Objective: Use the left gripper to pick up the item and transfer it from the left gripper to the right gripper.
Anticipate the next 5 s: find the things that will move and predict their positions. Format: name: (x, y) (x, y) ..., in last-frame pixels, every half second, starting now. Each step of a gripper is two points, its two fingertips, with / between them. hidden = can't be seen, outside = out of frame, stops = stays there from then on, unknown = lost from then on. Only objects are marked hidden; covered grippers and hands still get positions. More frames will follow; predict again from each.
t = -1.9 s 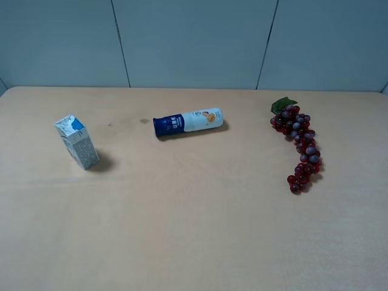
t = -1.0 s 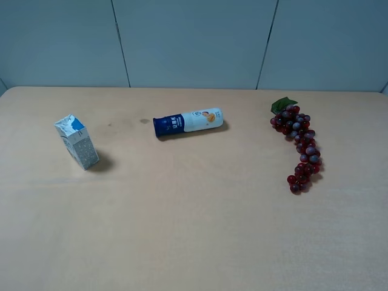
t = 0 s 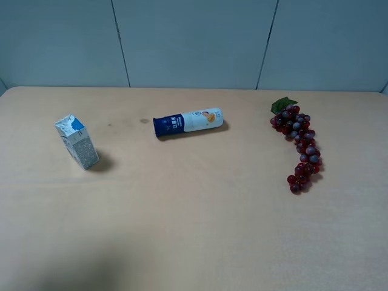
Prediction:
blue and white milk carton: (77, 142) (77, 142) (77, 142) (77, 142) (77, 142) (77, 142) (77, 142) (78, 142) (81, 137) (85, 125) (108, 118)
left gripper: outside outside outside (44, 138)/(94, 111) (53, 146)/(100, 121) (58, 144)/(100, 119) (62, 146)/(101, 121) (69, 146)/(98, 126) (73, 139)/(91, 127) (75, 125)/(95, 117) (98, 114)/(118, 110)

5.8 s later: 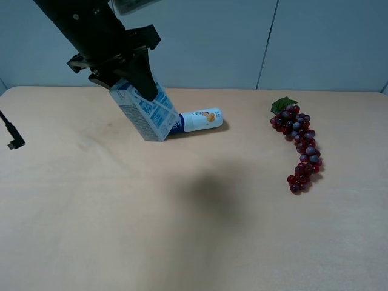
blue and white milk carton: (144, 107) (158, 102) (164, 99) (189, 96) (201, 105) (201, 106) (201, 104) (201, 102) (201, 100) stops
left gripper: (133, 97)/(152, 99) (152, 91)/(162, 99) (160, 89)/(164, 99) (183, 83)/(185, 98) (192, 88)/(194, 109) (193, 87)/(193, 111) (194, 85)/(192, 111) (194, 83)/(193, 110) (195, 81)/(194, 108) (202, 75)/(200, 103) (221, 57)/(217, 91)
right gripper: outside outside outside outside (329, 151)/(350, 98) (255, 147)/(283, 94) (221, 138)/(248, 89) (200, 133)/(228, 90) (186, 139)/(215, 96) (194, 125)/(208, 107) (195, 124)/(209, 105)

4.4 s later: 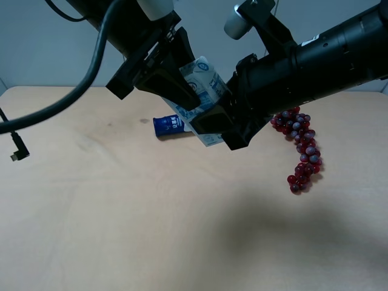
left gripper: (196, 80)/(195, 107) (217, 63)/(213, 92) (228, 41)/(227, 90) (229, 43)/(226, 92) (208, 25)/(199, 83) (139, 3)/(133, 65) (48, 8)/(49, 71) (0, 19)/(7, 91) outside outside outside

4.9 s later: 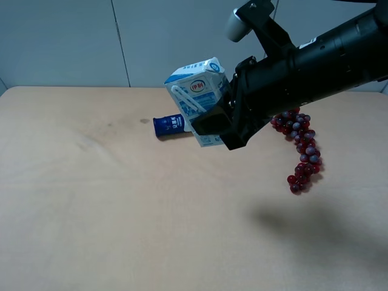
blue and white milk carton: (202, 101) (202, 102) (204, 101) (226, 130) (243, 154) (246, 163) (248, 171) (246, 182) stops
right gripper: (195, 127)/(209, 109) (195, 128)/(209, 109) (194, 126)/(208, 108) (217, 152)/(233, 136) (236, 173)/(253, 159) (238, 180)/(257, 166) (241, 187)/(260, 174) (230, 191)/(272, 170) (228, 178)/(271, 157) (235, 150)/(279, 131) (269, 145)/(313, 124)

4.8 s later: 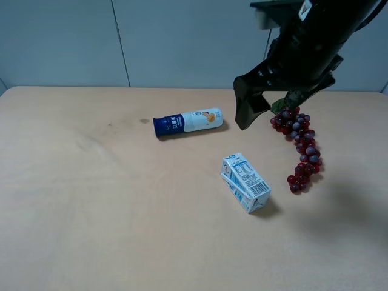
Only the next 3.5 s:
right gripper: (243, 127)/(289, 109) (298, 164)/(339, 139) (353, 200)/(387, 170) outside outside outside outside outside

